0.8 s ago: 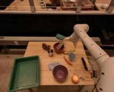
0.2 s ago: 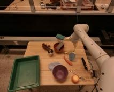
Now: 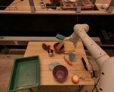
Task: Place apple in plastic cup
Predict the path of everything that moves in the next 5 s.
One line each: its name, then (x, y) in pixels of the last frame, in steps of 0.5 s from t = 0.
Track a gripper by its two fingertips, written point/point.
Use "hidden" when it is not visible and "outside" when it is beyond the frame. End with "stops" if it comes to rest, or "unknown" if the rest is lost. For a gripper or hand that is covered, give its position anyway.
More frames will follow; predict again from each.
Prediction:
robot's right gripper: (74, 48)/(65, 41) (74, 48)/(65, 41) (74, 48)/(65, 41) (74, 48)/(65, 41) (78, 51)/(67, 46) (88, 60)/(75, 55) (90, 62)/(77, 57) (89, 67)/(76, 62) (89, 78)/(76, 72) (84, 78)/(71, 74) (84, 77)/(71, 74)

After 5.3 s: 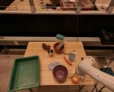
orange-red apple: (75, 79) (75, 79) (75, 79) (75, 79) (76, 79) (77, 72) (74, 60) (72, 47) (73, 45) (75, 49) (74, 51)
robot's right gripper: (84, 76)/(71, 74) (84, 77)/(71, 74) (83, 79)/(70, 76) (81, 79)/(71, 78) (80, 79)/(71, 77) (81, 74)/(72, 72) (77, 60)/(69, 58) (75, 49)/(67, 47) (76, 48)/(69, 45) (78, 51)/(70, 48) (78, 53)/(70, 51)

